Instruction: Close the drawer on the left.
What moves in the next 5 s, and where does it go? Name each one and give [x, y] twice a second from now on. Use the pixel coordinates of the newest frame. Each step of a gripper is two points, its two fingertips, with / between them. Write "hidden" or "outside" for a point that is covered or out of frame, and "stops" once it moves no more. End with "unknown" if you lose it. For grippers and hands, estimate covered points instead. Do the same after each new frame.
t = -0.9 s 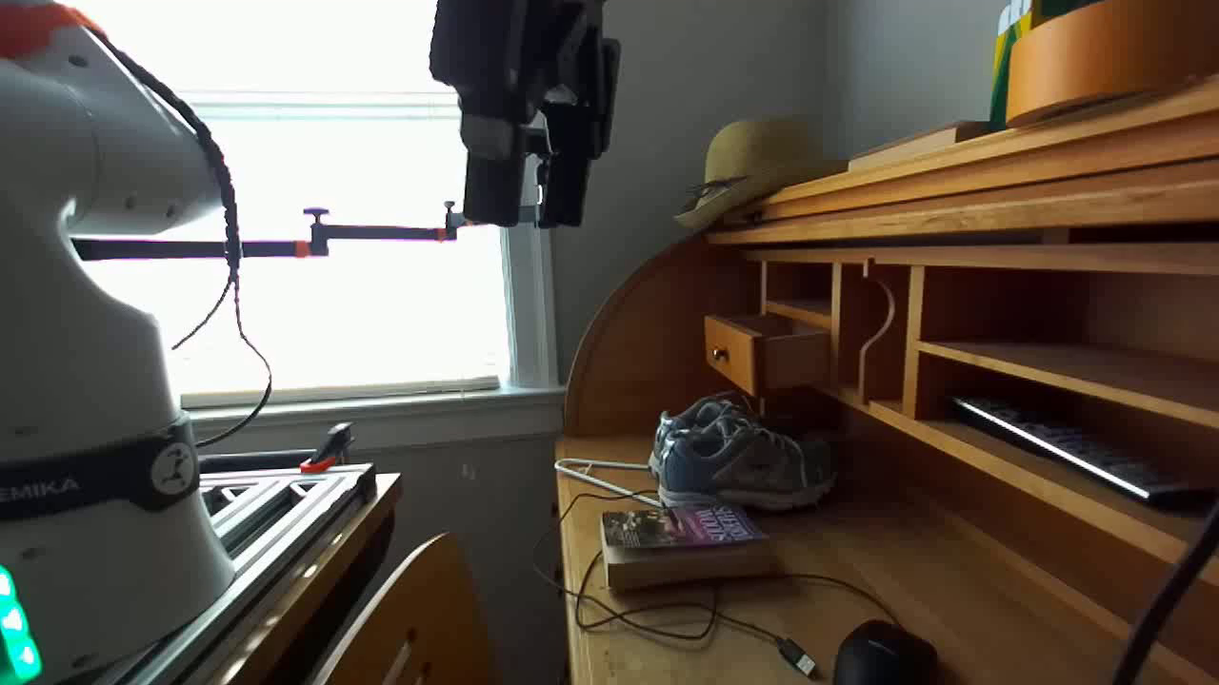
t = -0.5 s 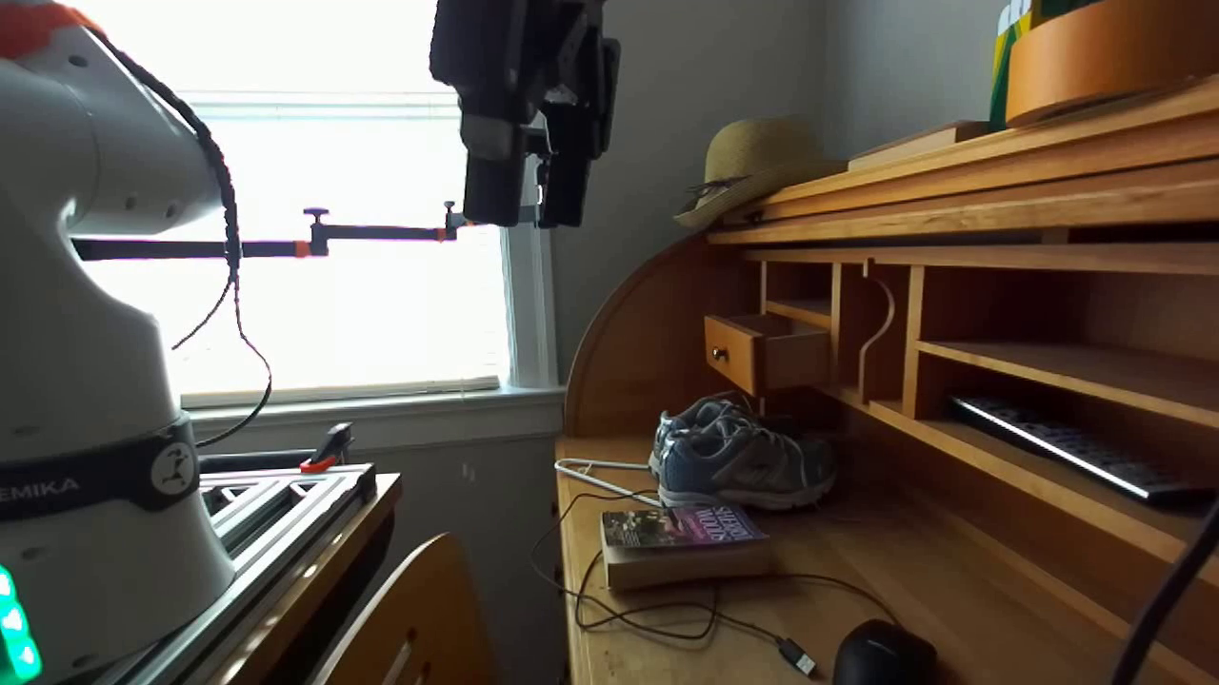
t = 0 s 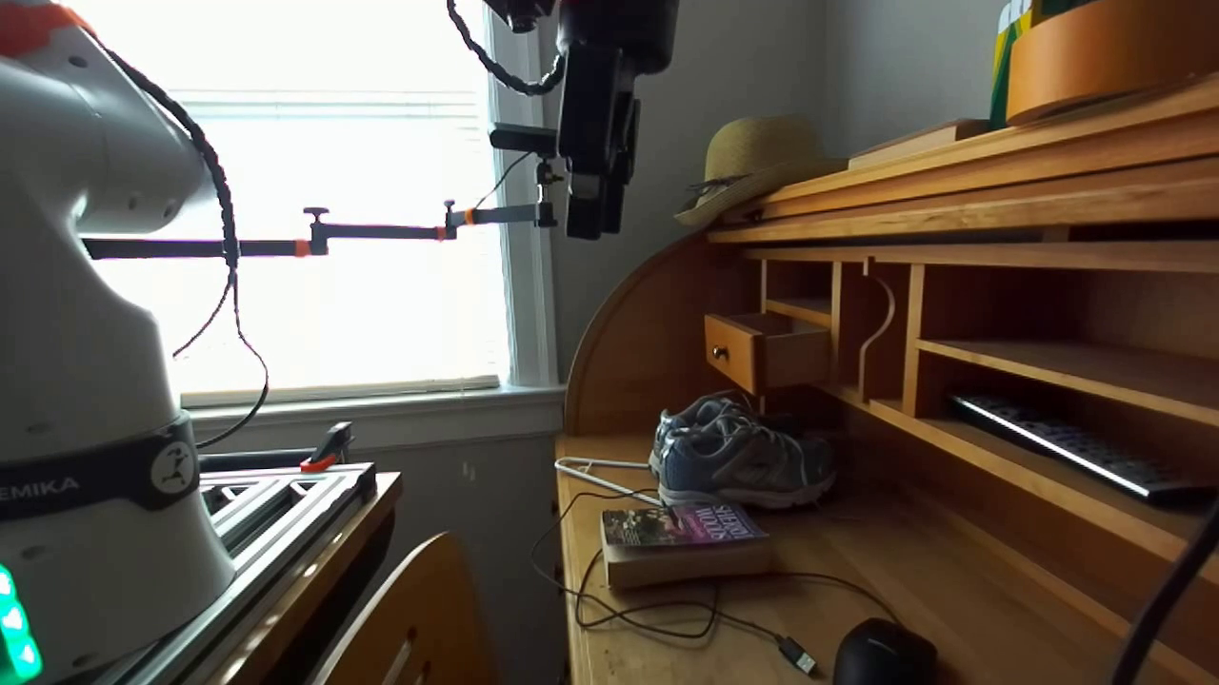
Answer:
gripper: [583, 243]/[604, 238] [638, 268]/[637, 259] [649, 308]/[641, 294] [657, 323]/[646, 308] [659, 324]/[648, 309] [678, 340]/[664, 325] [700, 349]/[687, 335] [722, 353]/[705, 341] [731, 353]/[712, 343] [747, 345]/[729, 336] [749, 345]/[729, 337]

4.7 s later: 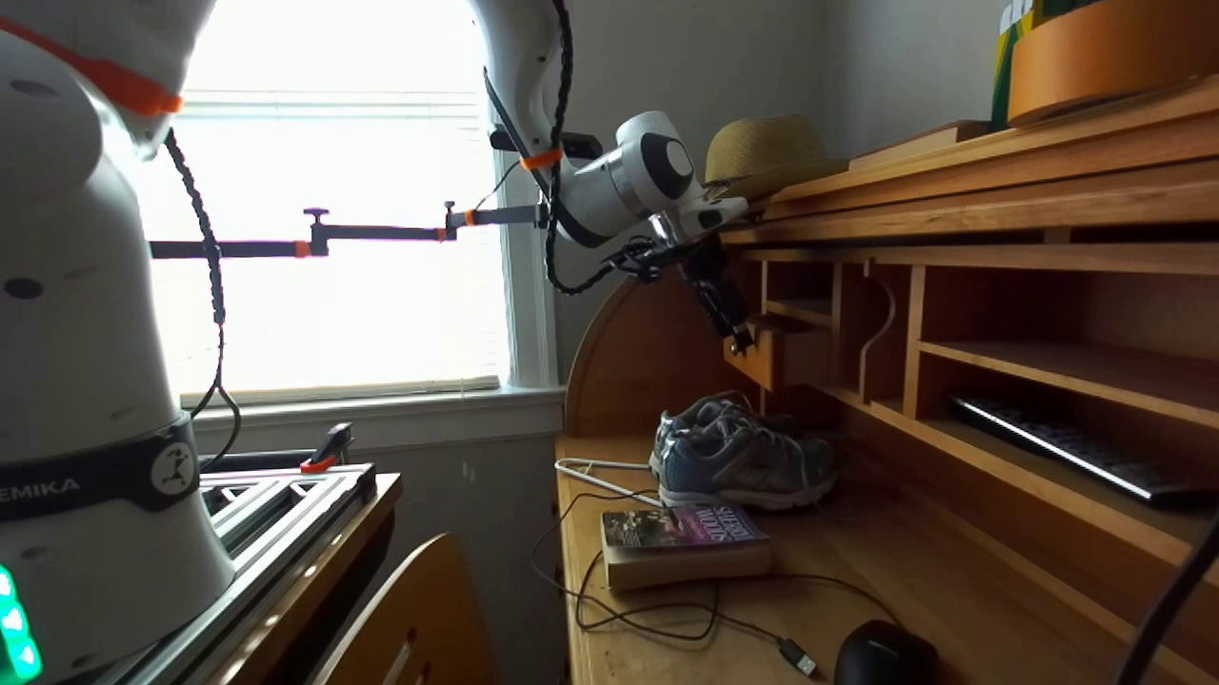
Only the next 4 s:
small wooden drawer: [777, 350] [783, 349] [789, 348] [792, 348] [801, 347] stops
gripper: [747, 345]/[729, 336] [758, 341]/[737, 335] [770, 337]/[748, 331] [772, 335]/[750, 329] [789, 327]/[766, 322] [794, 333]/[770, 328] [799, 341]/[775, 337] [766, 340]/[744, 331] [742, 335]/[719, 330]

